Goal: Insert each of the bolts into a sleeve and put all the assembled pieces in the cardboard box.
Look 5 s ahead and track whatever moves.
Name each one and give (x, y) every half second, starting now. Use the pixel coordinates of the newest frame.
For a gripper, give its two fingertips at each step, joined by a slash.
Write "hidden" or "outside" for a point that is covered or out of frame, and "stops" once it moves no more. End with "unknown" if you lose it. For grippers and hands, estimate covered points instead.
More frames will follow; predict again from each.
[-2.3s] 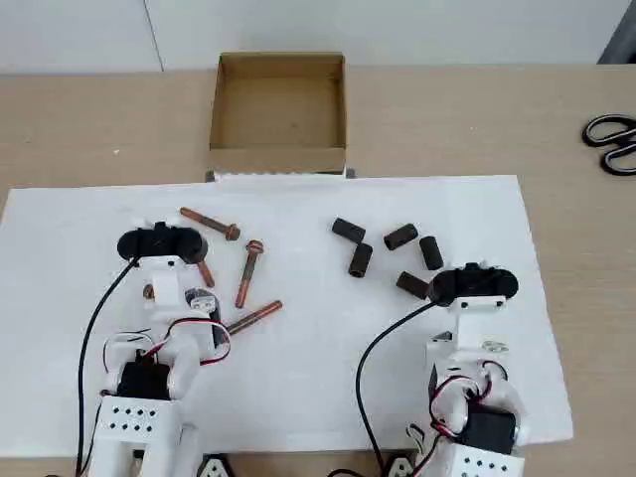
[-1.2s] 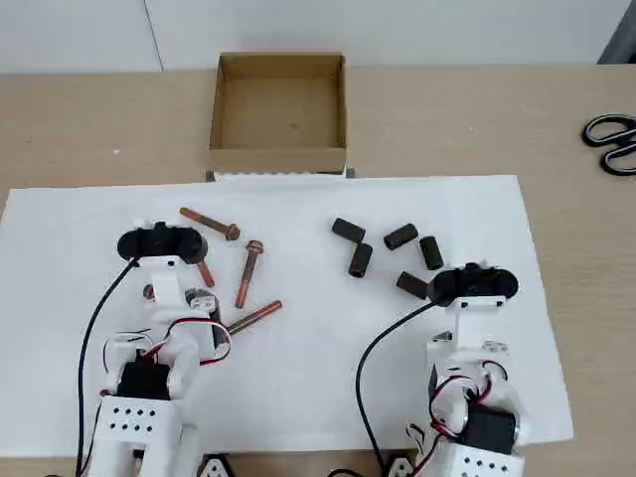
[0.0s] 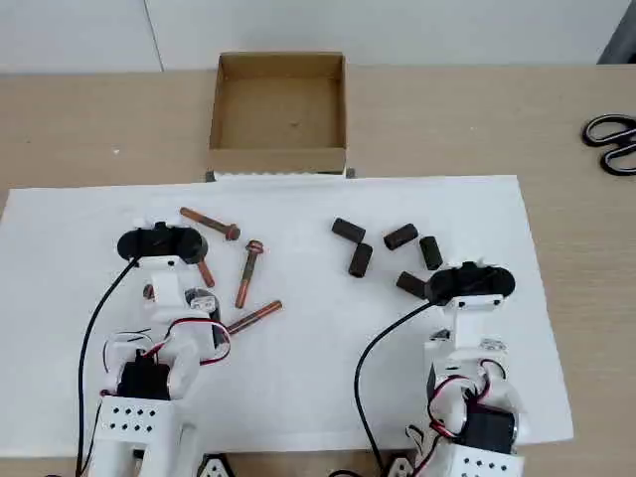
left gripper: (184, 244)/(194, 244) (184, 244)/(194, 244) (176, 254)/(188, 254) (168, 263)/(181, 264) (166, 272)/(196, 276) (169, 279)/(214, 287) (172, 279)/(216, 287) (174, 279)/(217, 287) (176, 280)/(210, 288) (192, 264)/(216, 270) (214, 256)/(242, 265)
right gripper: (443, 276)/(453, 276) (441, 274)/(452, 274) (442, 259)/(457, 258) (443, 243)/(462, 241) (430, 242)/(456, 239) (416, 249)/(447, 245) (415, 252)/(443, 247) (417, 251)/(439, 246) (419, 250)/(439, 245) (421, 248)/(442, 243) (430, 251)/(451, 245)

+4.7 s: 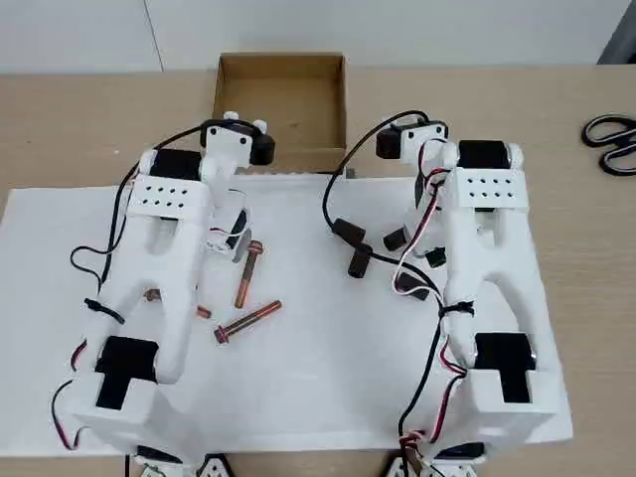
copper-colored flange bolt: (247, 272) (247, 272) (247, 272) (247, 272) (248, 272) (254, 264) (256, 257) (256, 249) (256, 242) (266, 246) (282, 258)
black cylindrical sleeve: (432, 249) (447, 251) (447, 252) (447, 252) (447, 252) (442, 252) hidden hidden hidden hidden hidden
left gripper: (208, 254)/(237, 261) (219, 257)/(245, 267) (228, 244)/(253, 251) (236, 254)/(260, 263) (245, 259)/(261, 267) (254, 249)/(269, 257) (252, 240)/(268, 245) (243, 231)/(260, 232) (234, 222)/(252, 219) (241, 226)/(261, 222) (258, 239)/(279, 235)
right gripper: (421, 248)/(442, 243) (435, 252)/(457, 246) (435, 253)/(457, 247) (435, 253)/(457, 247) (435, 253)/(457, 247) (431, 251)/(453, 247) (413, 261)/(434, 255) (386, 278)/(406, 269) (360, 295)/(378, 283) (343, 303)/(361, 291) (333, 306)/(351, 293)

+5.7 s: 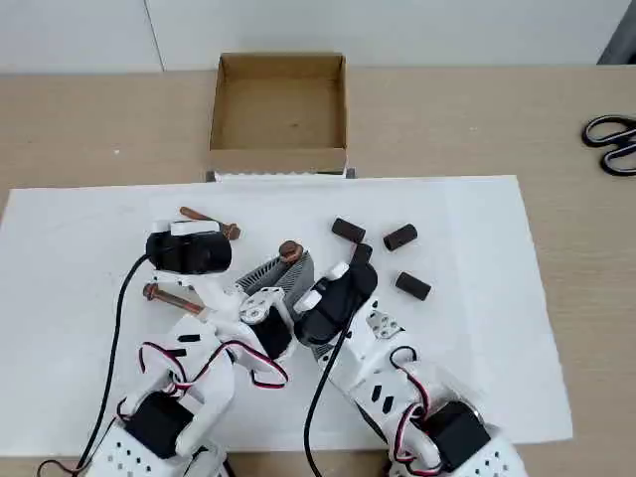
copper-colored flange bolt: (306, 274) (304, 272) (305, 273) (310, 278) (297, 269) (293, 267) (291, 267) (305, 274) (311, 279) (320, 286) (329, 294)
left gripper: (282, 257)/(305, 253) (279, 256)/(303, 251) (280, 255)/(304, 251) (286, 259)/(310, 255) (275, 255)/(299, 251) (269, 253)/(293, 248) (264, 250)/(289, 245) (278, 257)/(302, 252) (285, 259)/(310, 255) (290, 266)/(315, 262) (294, 273)/(320, 268)

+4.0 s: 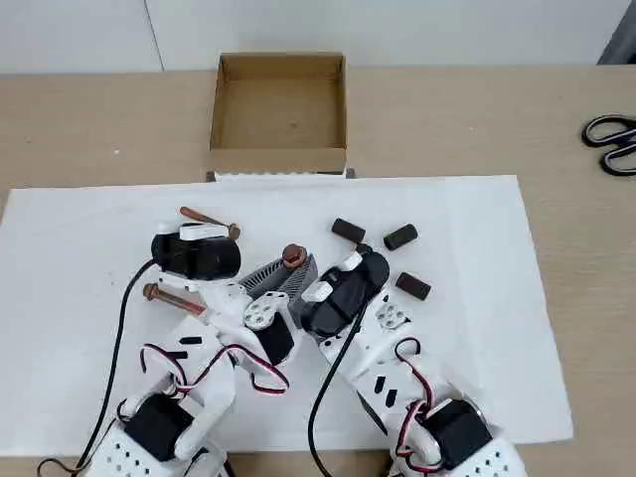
copper-colored flange bolt: (311, 279) (320, 286) (329, 294) hidden hidden hidden hidden (334, 153) (305, 105) hidden hidden
left gripper: (285, 259)/(310, 255) (290, 266)/(315, 262) (294, 273)/(320, 268) (294, 263)/(317, 262) (281, 246)/(297, 249) (223, 240)/(235, 239) (194, 261)/(204, 262) stops
right gripper: (322, 303)/(340, 290) (324, 306)/(342, 293) (326, 309)/(343, 296) (330, 307)/(347, 294) (338, 299)/(356, 286) (360, 281)/(379, 269) (358, 239)/(378, 230) (329, 167)/(349, 160) (301, 119)/(320, 112) (308, 117)/(331, 110) (318, 118)/(345, 111)

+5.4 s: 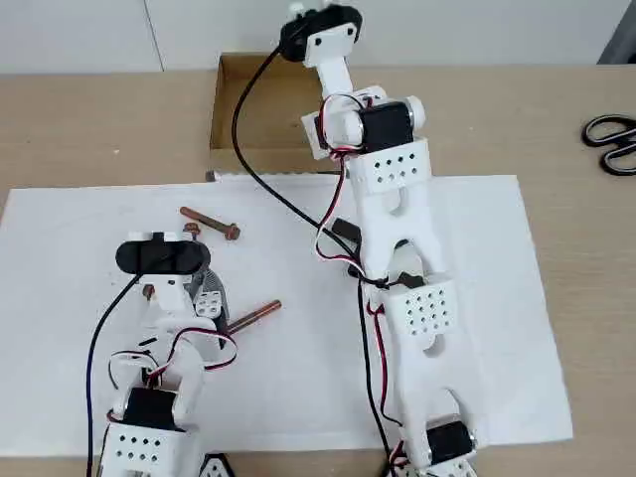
black cylindrical sleeve: (348, 231) (348, 231) hidden hidden hidden hidden hidden hidden (440, 262) (455, 294) (454, 305)
left gripper: (192, 263)/(203, 264) (192, 263)/(203, 264) (192, 263)/(203, 264) (192, 263)/(203, 264) (192, 263)/(203, 264) (191, 260)/(203, 261) (188, 251)/(205, 251) (185, 242)/(207, 242) (181, 221)/(209, 222) (182, 220)/(214, 223) (180, 237)/(212, 240)
right gripper: (322, 132)/(349, 126) (338, 190)/(365, 182) (340, 214)/(364, 203) (339, 229)/(360, 215) (339, 239)/(357, 224) (349, 241)/(365, 227) (373, 244)/(390, 232) (397, 247)/(416, 236) (428, 264)/(448, 254) (443, 295)/(464, 286) (442, 306)/(463, 297)

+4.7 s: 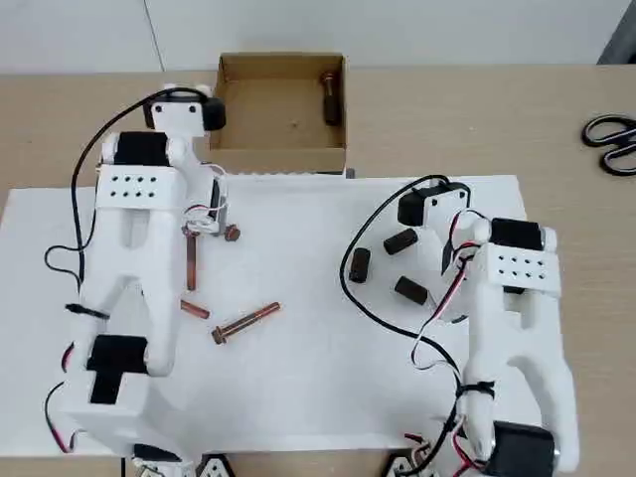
copper-colored flange bolt: (192, 256) (192, 256) (192, 256) (187, 253) (199, 227) (227, 230) (252, 246) (257, 245) (259, 258) (277, 271) (284, 277)
black cylindrical sleeve: (454, 305) (454, 305) (454, 305) (454, 305) hidden hidden (425, 289) (390, 293) hidden hidden hidden
left gripper: (185, 230)/(218, 234) (177, 242)/(208, 244) (178, 245)/(206, 246) (178, 241)/(199, 242) (191, 212)/(209, 214) (219, 205)/(237, 208) (239, 217)/(258, 217) (235, 226)/(255, 221) (231, 243)/(253, 236) (248, 257)/(271, 251) (259, 264)/(282, 258)
right gripper: (442, 306)/(463, 297) (442, 306)/(463, 297) (442, 306)/(463, 297) (442, 306)/(463, 297) (449, 290)/(471, 282) (447, 286)/(469, 277) (415, 293)/(436, 283) (358, 297)/(378, 286) (325, 307)/(342, 294) (319, 321)/(336, 307) (317, 319)/(334, 305)

